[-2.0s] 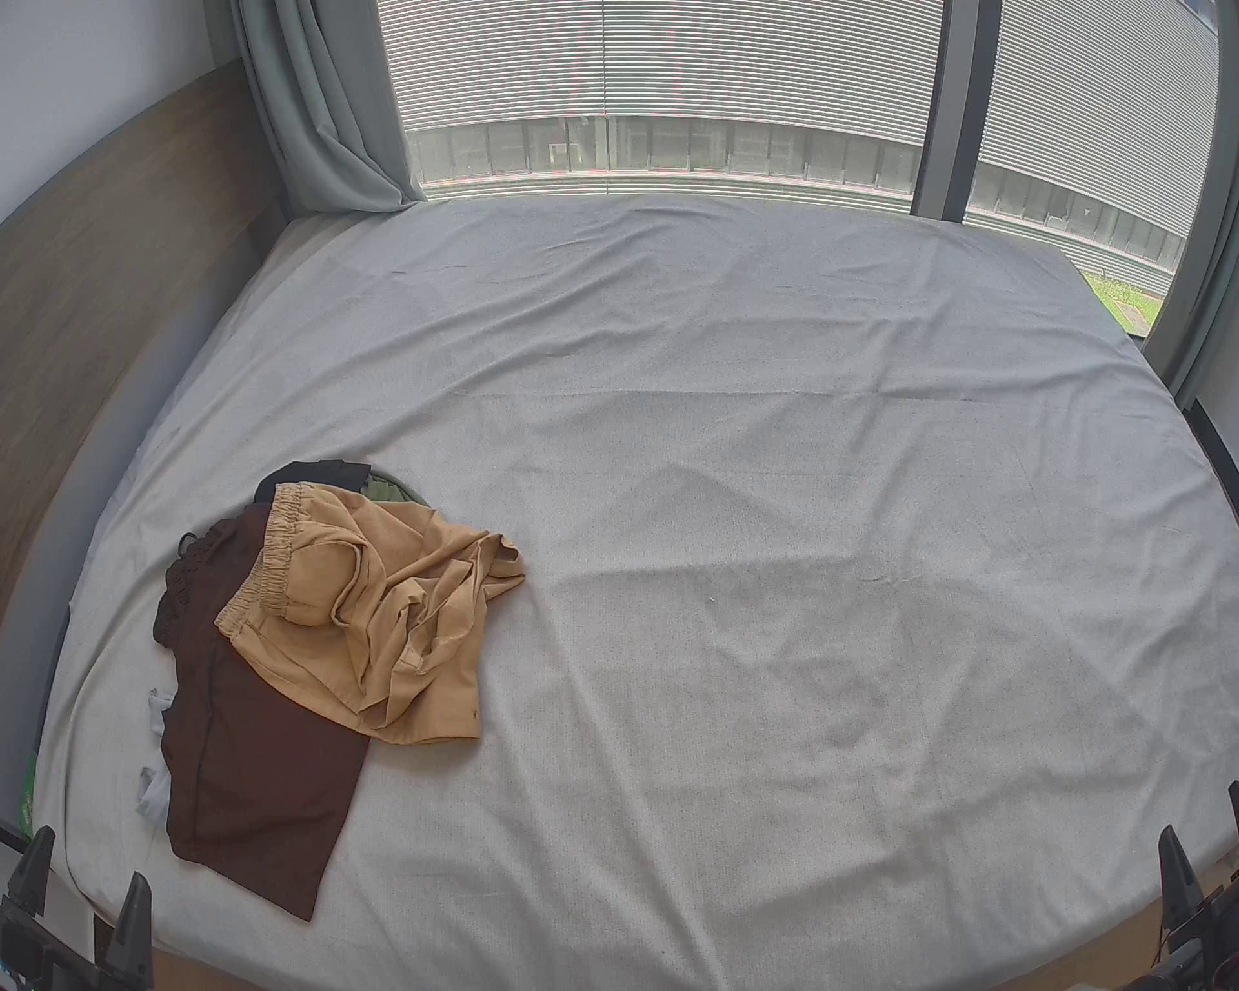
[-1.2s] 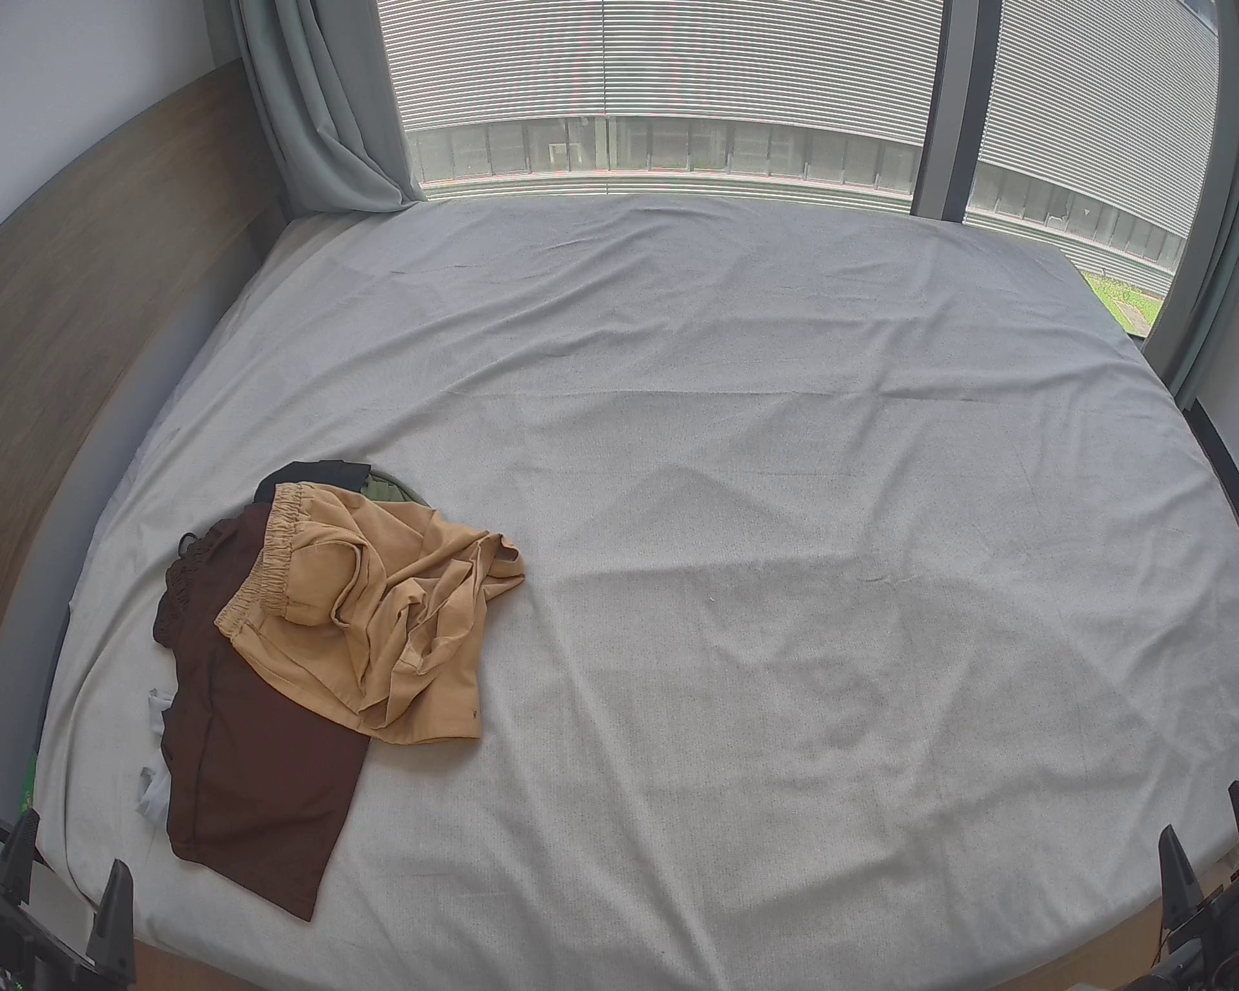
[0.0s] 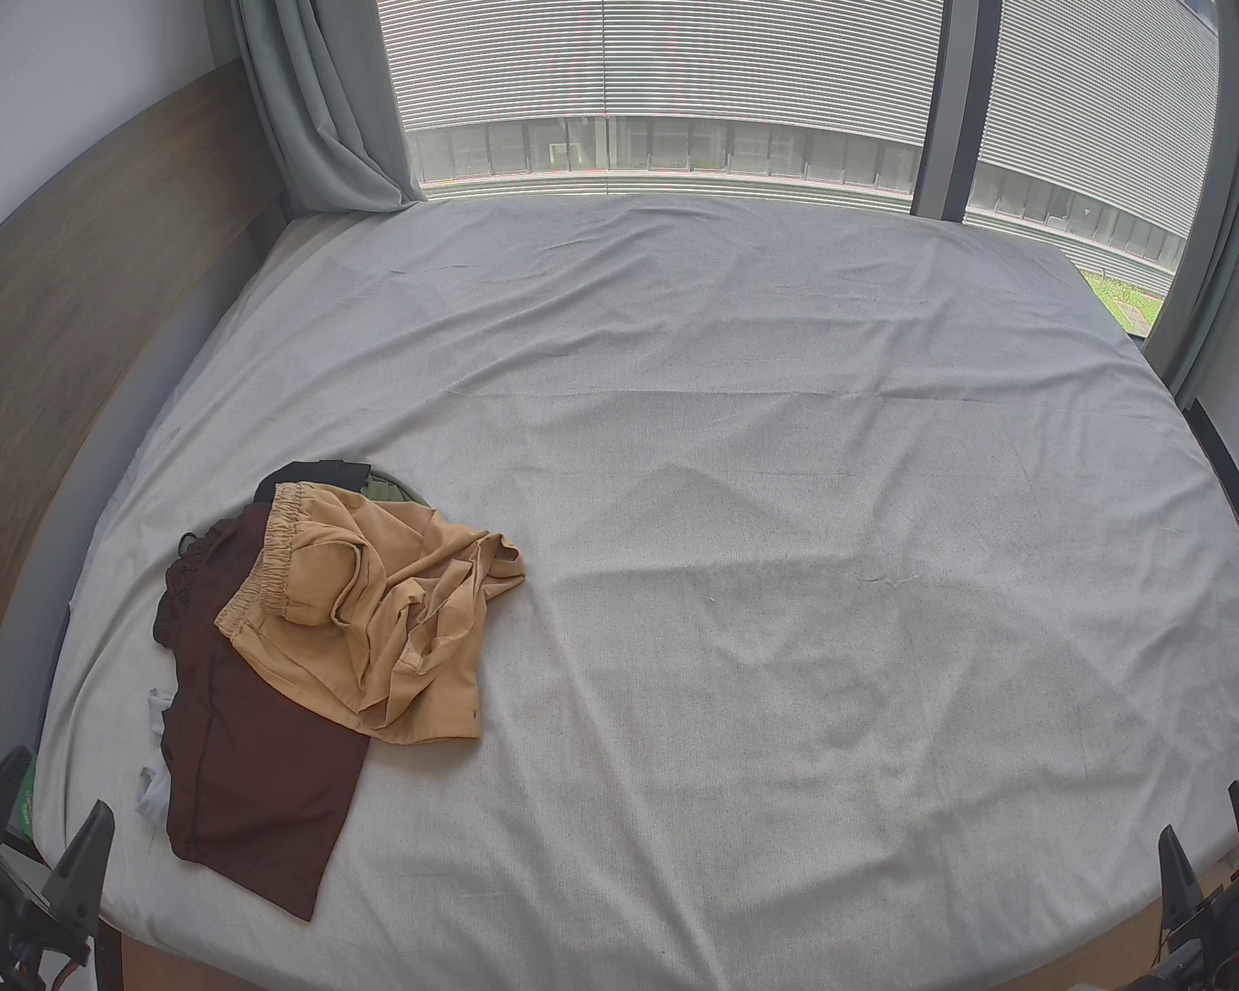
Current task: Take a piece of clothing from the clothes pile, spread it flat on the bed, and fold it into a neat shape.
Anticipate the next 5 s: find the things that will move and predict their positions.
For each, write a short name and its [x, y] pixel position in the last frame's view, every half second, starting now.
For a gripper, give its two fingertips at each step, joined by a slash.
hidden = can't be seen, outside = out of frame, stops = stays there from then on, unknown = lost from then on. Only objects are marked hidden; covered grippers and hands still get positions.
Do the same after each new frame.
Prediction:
robot's left gripper: [30, 751]/[105, 807] [45, 725]/[101, 770] [63, 665]/[122, 689] [99, 635]/[159, 634] [126, 603]/[184, 594] [139, 596]/[193, 581] [174, 572]/[227, 553] [201, 558]/[255, 533] [212, 545]/[262, 515] [236, 540]/[285, 512] [260, 549]/[309, 523]

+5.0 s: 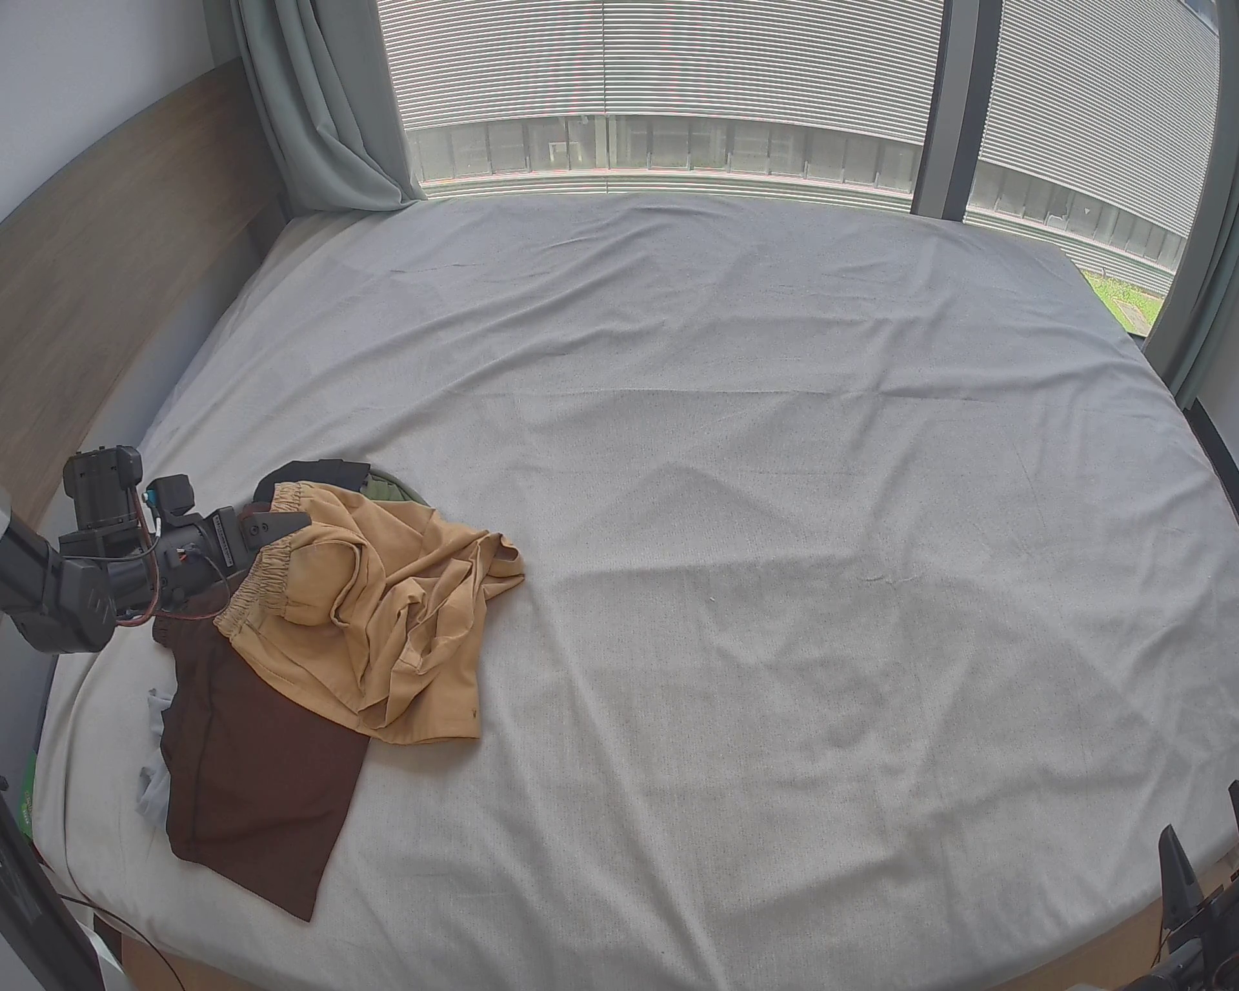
tan drawstring shorts: [374, 608] [374, 608] [374, 608] [374, 608] [374, 608] [372, 608] [371, 608] [370, 608] [377, 608] [402, 605] [455, 597]
robot's left gripper: [260, 549]/[309, 523] [280, 553]/[330, 528] [290, 552]/[339, 528] [314, 543]/[317, 541] [301, 535]/[303, 533] [279, 521]/[282, 520] [277, 520]/[280, 519] [277, 505]/[280, 503] [284, 480]/[287, 477] [313, 419]/[315, 414] [353, 387]/[355, 381]

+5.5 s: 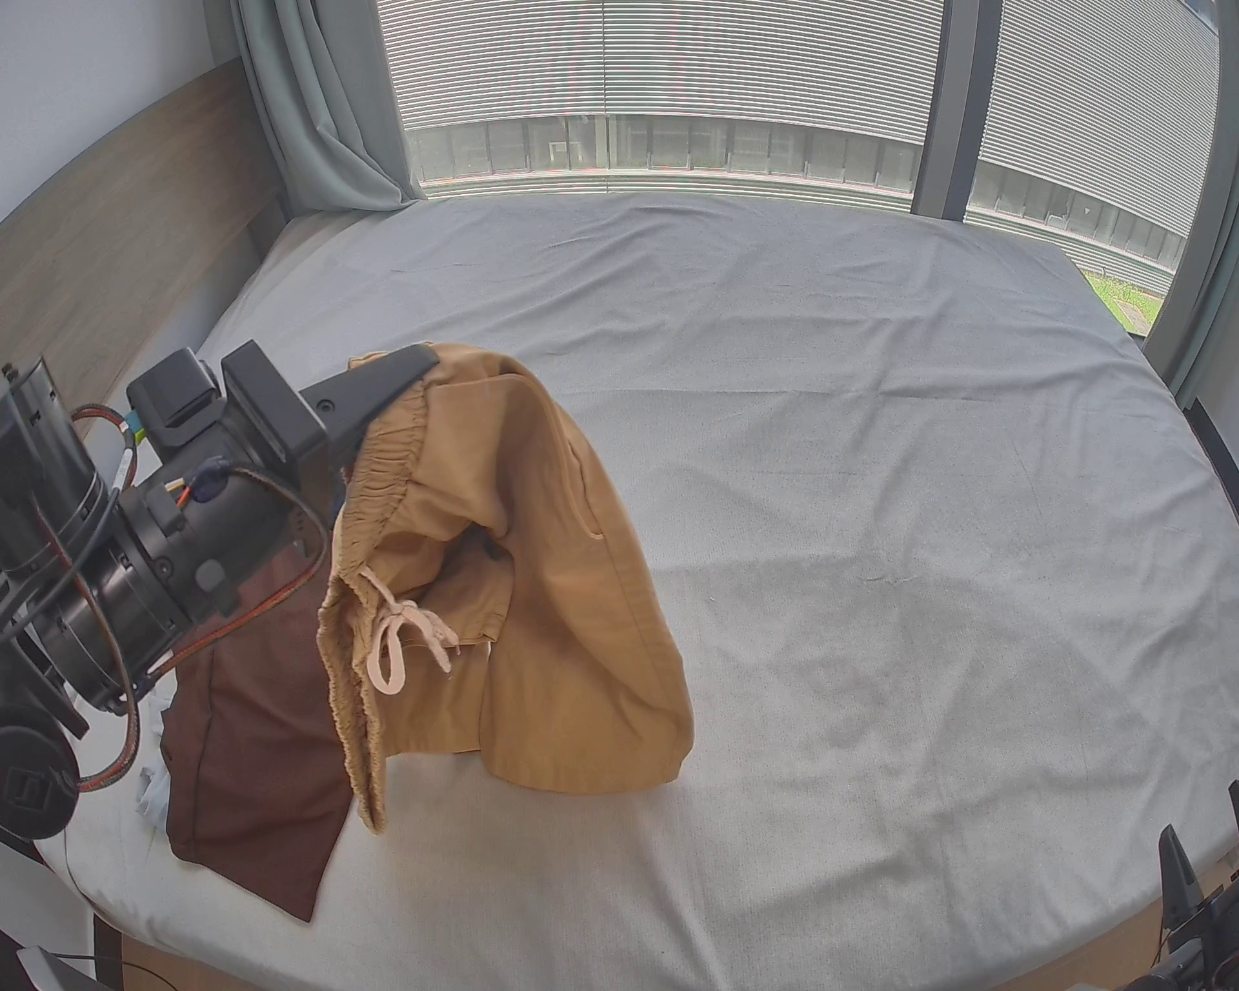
tan drawstring shorts: [507, 588] [560, 587] [603, 606] [641, 638] [662, 665] [703, 679] [813, 650] [860, 620] [760, 644] [707, 670] [686, 681]
robot's left gripper: [429, 366]/[430, 359] [524, 328]/[527, 321] [623, 344]/[627, 337] [732, 421]/[736, 416] [807, 508]/[812, 505] [898, 550]/[904, 547] [987, 409]/[993, 403] [948, 201]/[952, 191] [747, 395]/[751, 388] [650, 493]/[653, 489] [550, 541]/[553, 538]

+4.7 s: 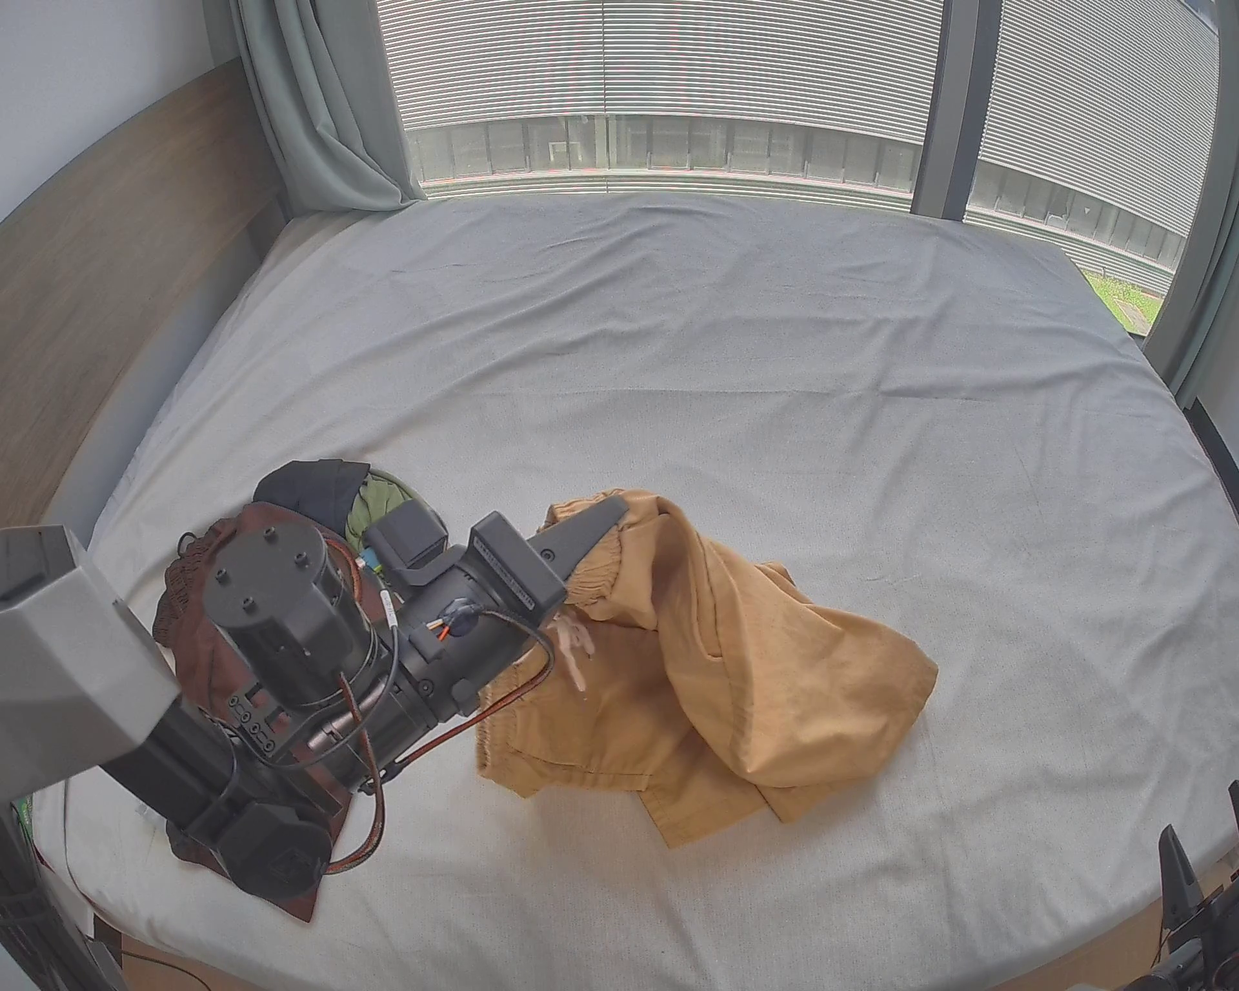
tan drawstring shorts: [699, 681] [678, 680] [656, 679] [648, 677] stops
robot's left gripper: [614, 513]/[616, 509] [511, 561]/[514, 559] [439, 544]/[441, 541] [419, 537]/[422, 535] [401, 535]/[404, 532] [403, 538]/[405, 536] [404, 543]/[406, 541] [406, 542]/[408, 539] [403, 540]/[406, 537] [398, 538]/[400, 535] [392, 536]/[394, 534]
robot's right gripper: [1169, 827]/[1233, 783] [1169, 827]/[1233, 783] [1168, 827]/[1233, 783] [1167, 829]/[1232, 784] [1162, 835]/[1230, 783] [1161, 836]/[1229, 782] [1183, 816]/outside outside [1128, 634]/[1154, 593] [1004, 663]/[1038, 628] [934, 721]/[975, 700]

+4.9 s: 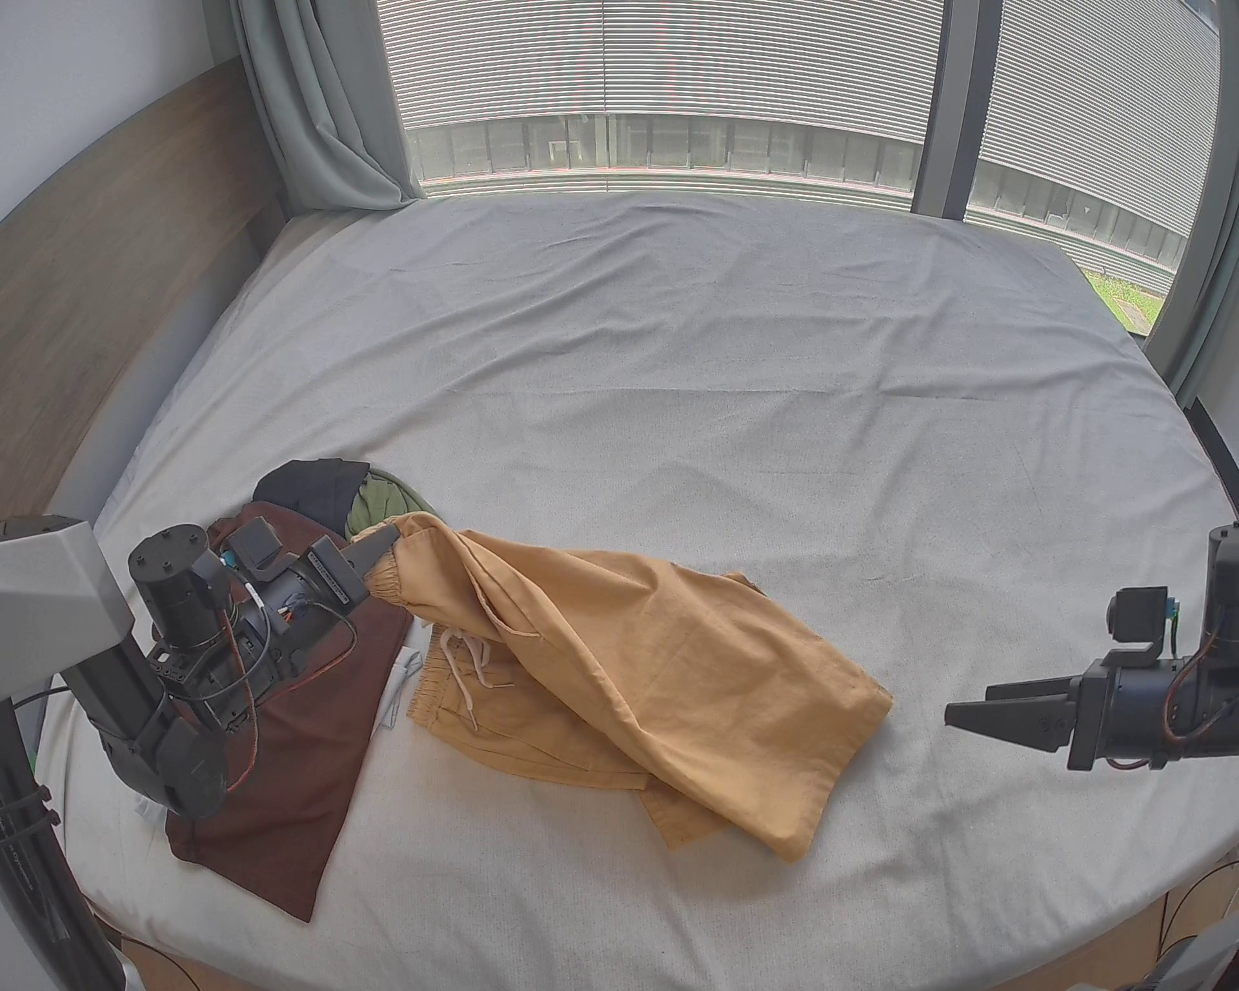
robot's left gripper: [392, 536]/[394, 533] [394, 541]/[397, 539] [398, 546]/[401, 543] [398, 545]/[400, 542] [398, 544]/[400, 542] [397, 541]/[400, 539] [398, 541]/[400, 538] [400, 544]/[402, 542] [401, 548]/[404, 546] [405, 556]/[407, 554] [405, 558]/[408, 556]
robot's right gripper: [948, 709]/[988, 689] [886, 779]/[934, 756] [847, 800]/[900, 780] [820, 806]/[874, 798] [793, 802]/[844, 809] [767, 785]/[812, 803] [759, 797]/[800, 814] [792, 756]/[793, 757] [833, 625]/[833, 627] [859, 605]/[859, 607] [843, 624]/[852, 640]

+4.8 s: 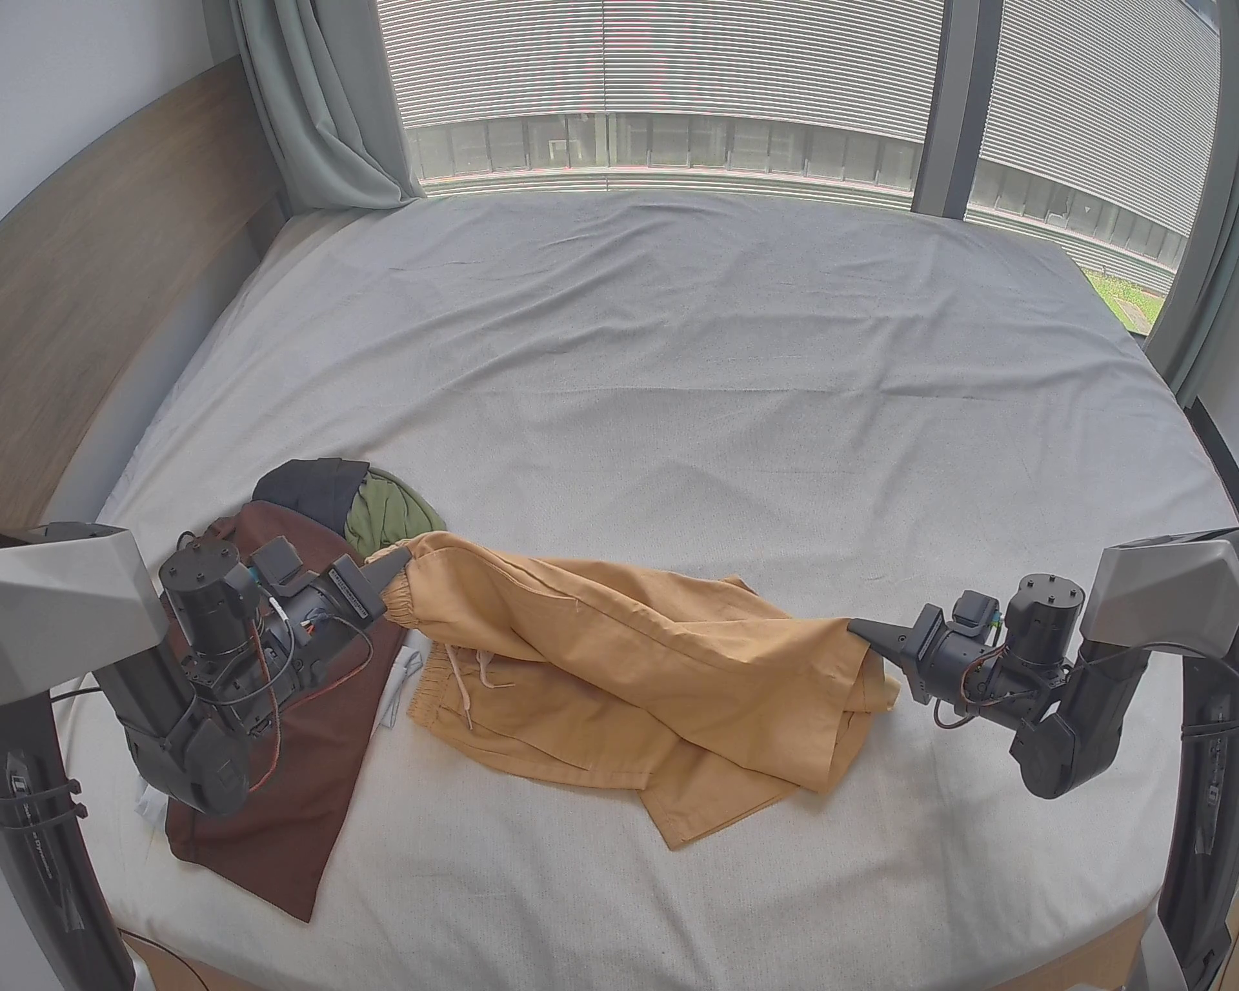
tan drawstring shorts: [635, 675] [633, 675] [633, 675] [633, 675] [633, 675] [633, 677] [632, 677] [631, 677] [628, 671] [621, 660] [621, 654]
robot's left gripper: [405, 558]/[408, 556] [405, 558]/[408, 556] [406, 558]/[409, 556] [405, 558]/[408, 556] [402, 555]/[405, 552] [402, 554]/[405, 552] [402, 554]/[405, 552] [403, 554]/[405, 552] [402, 553]/[405, 551] [381, 516]/[383, 513] [370, 513]/[373, 512]
robot's right gripper: [851, 622]/[852, 624] [804, 650]/[835, 684] [786, 661]/[818, 692] [807, 683]/[809, 684] [814, 703]/[815, 703] [792, 704]/[816, 711] [767, 707]/[803, 713] [771, 703]/[789, 705] [787, 685]/[788, 686] [805, 629]/[806, 630] [825, 583]/[826, 583]

